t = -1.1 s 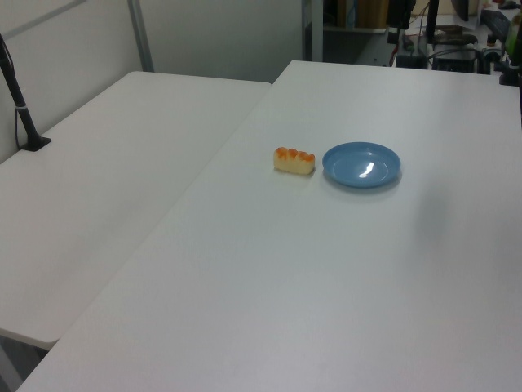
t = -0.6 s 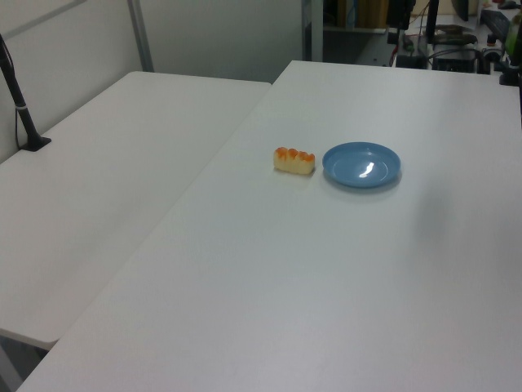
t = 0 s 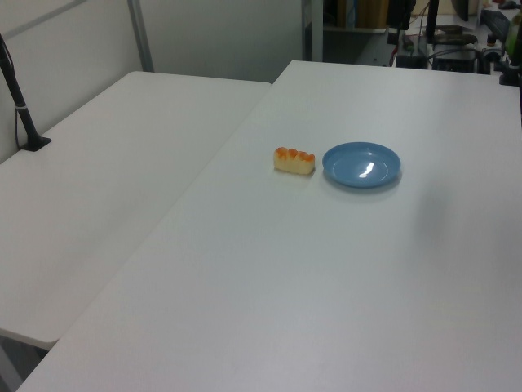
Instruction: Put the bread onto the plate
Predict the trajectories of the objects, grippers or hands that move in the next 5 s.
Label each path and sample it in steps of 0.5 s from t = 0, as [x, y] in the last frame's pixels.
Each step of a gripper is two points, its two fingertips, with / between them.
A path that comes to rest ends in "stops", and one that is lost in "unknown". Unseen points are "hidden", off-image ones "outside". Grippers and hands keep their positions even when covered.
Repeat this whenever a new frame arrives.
bread roll: [294, 161] [294, 161] [294, 161] [294, 161] [294, 161] [293, 161] [292, 162] [308, 133] [343, 125] [361, 142] [363, 156]
gripper: [403, 30]/[393, 44] [398, 43]/[387, 57] [358, 74]/[346, 90] [329, 110]/[313, 125] [321, 129]/[304, 145] [311, 151]/[293, 167] [303, 159]/[291, 169] [311, 137]/[307, 141] [353, 119]/[350, 124] [369, 143]/[367, 148] [369, 150]/[366, 158]

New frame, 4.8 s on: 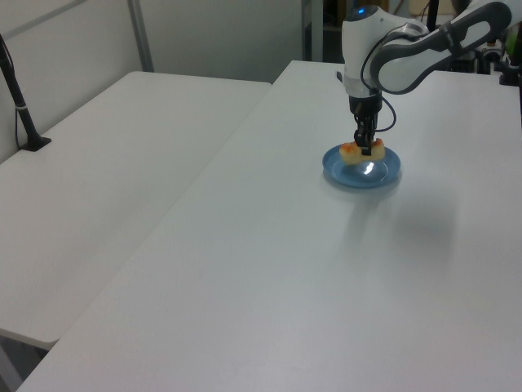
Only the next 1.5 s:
bread roll: [362, 152] [364, 160] [369, 166] [369, 166]
gripper: [369, 149]/[367, 155] [371, 145]/[364, 162] [372, 130]/[363, 151] [397, 44]/[380, 59]

